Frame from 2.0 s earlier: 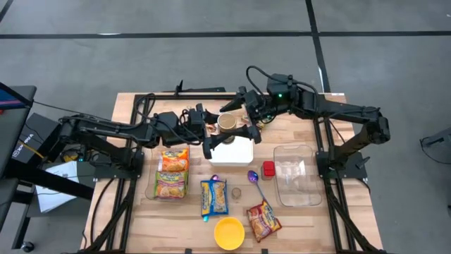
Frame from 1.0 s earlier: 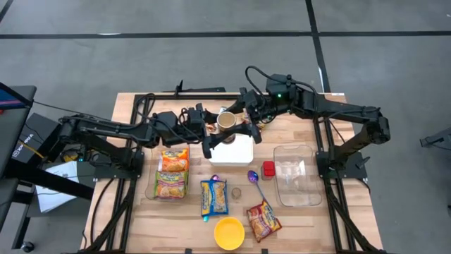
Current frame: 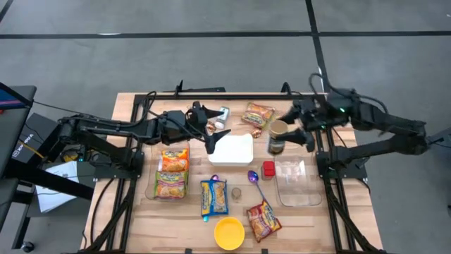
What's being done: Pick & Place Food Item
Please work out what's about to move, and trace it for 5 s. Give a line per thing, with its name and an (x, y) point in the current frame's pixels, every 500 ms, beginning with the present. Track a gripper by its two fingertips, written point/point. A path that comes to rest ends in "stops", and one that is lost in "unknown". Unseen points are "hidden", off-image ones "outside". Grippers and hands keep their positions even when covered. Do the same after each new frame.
spice jar with tan lid: (277, 138) (286, 159) (293, 169) (292, 178) (291, 183) (289, 187) stops
robot's left gripper: (224, 113)/(231, 130) (222, 103)/(230, 118) (221, 99)/(229, 113) (221, 99)/(229, 113) (221, 99)/(229, 114) (221, 99)/(229, 114) (221, 99)/(229, 114) (222, 99)/(230, 113) (223, 106)/(228, 122) (219, 125)/(221, 143) (214, 149)/(214, 166)
robot's right gripper: (276, 136)/(273, 124) (284, 156)/(284, 148) (291, 163)/(293, 154) (287, 176)/(292, 166) (283, 185)/(289, 175) (285, 190)/(291, 179) (283, 192)/(291, 179) (289, 182)/(294, 169) (304, 145)/(305, 137) (323, 116)/(320, 107) (330, 108)/(326, 97)

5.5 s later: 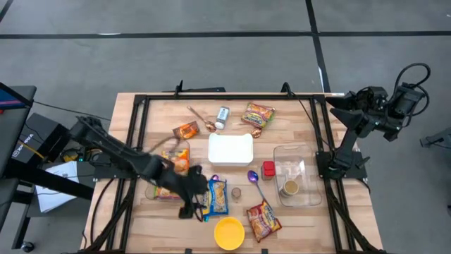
blue snack bag: (214, 198) (214, 198) (214, 198) (214, 196) (208, 189) (191, 169) (178, 160) (171, 157) stops
robot's left gripper: (209, 190)/(207, 206) (214, 194)/(213, 206) (214, 192)/(214, 201) (213, 195)/(213, 199) (214, 189)/(214, 189) (188, 164)/(188, 164) (177, 154)/(177, 154) (170, 152)/(170, 152) (173, 156)/(173, 156) (171, 155)/(173, 155) (175, 146)/(183, 146)

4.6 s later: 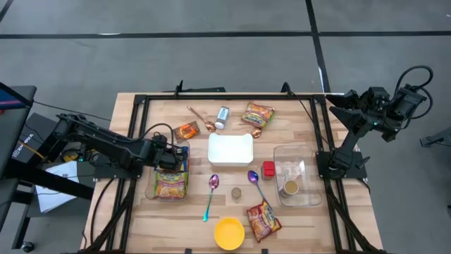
robot's left gripper: (171, 155)/(174, 155) (177, 140)/(185, 140) (184, 108)/(187, 116) (182, 105)/(186, 114) (186, 105)/(190, 116) (208, 80)/(222, 102) (244, 92)/(252, 117) (273, 132)/(275, 155) (272, 156)/(273, 176) (269, 157)/(271, 176) (268, 162)/(269, 180)

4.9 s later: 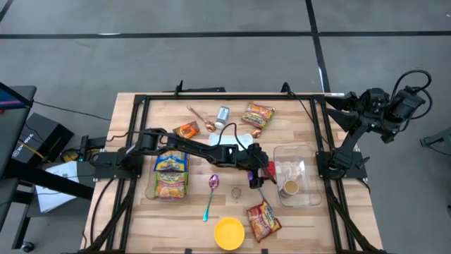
spice container with red lid: (268, 170) (268, 170) (268, 170) (267, 170) (261, 169) (266, 163) (279, 158) (286, 161) (285, 164) (284, 168) (282, 169)
robot's left gripper: (268, 161)/(270, 180) (269, 161)/(270, 179) (269, 163)/(270, 179) (269, 164)/(270, 178) (263, 163)/(261, 178) (267, 149)/(266, 165) (286, 147)/(288, 163) (287, 153)/(289, 168) (286, 157)/(287, 171) (285, 161)/(286, 176) (285, 160)/(286, 176)
robot's right gripper: (327, 109)/(324, 98) (327, 110)/(324, 98) (326, 110)/(324, 98) (326, 110)/(324, 99) (324, 124)/(322, 107) (324, 130)/(321, 113) stops

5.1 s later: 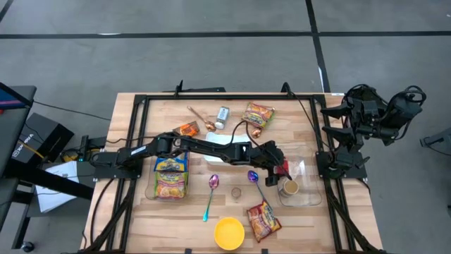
robot's left gripper: (285, 160)/(286, 176) (291, 153)/(294, 170) (275, 97)/(282, 116) (219, 89)/(227, 104) (197, 103)/(206, 114) (200, 106)/(210, 111) (195, 118)/(206, 123) (191, 120)/(202, 123) (190, 122)/(200, 124) (190, 125)/(196, 127) (194, 126)/(195, 126)
robot's right gripper: (323, 127)/(321, 111) (322, 127)/(320, 111) (322, 125)/(321, 109) (321, 118)/(322, 104) (324, 101)/(327, 93) stops

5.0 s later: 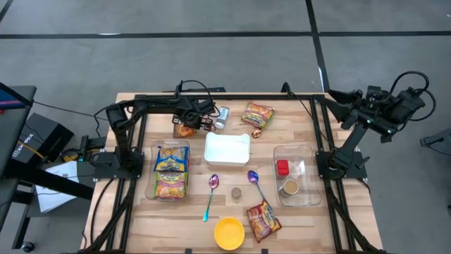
brown and orange food packet: (185, 130) (191, 125) hidden hidden (226, 126) (226, 126) (226, 126) (227, 127) stops
robot's left gripper: (194, 126)/(195, 126) (204, 122)/(204, 122) (222, 114)/(222, 115) (235, 118)/(235, 119) (222, 123)/(221, 124) (213, 126)/(212, 126) (213, 124)/(213, 125) (214, 124)/(213, 125) (213, 128)/(213, 129) stops
robot's right gripper: (324, 99)/(328, 91) (324, 99)/(328, 91) (325, 98)/(328, 91) (325, 98)/(328, 91) (324, 101)/(326, 93) (324, 103)/(325, 95) (324, 105)/(324, 95) (315, 117)/(315, 104) (307, 127)/(302, 112) (283, 137)/(275, 121) (257, 136)/(249, 121)

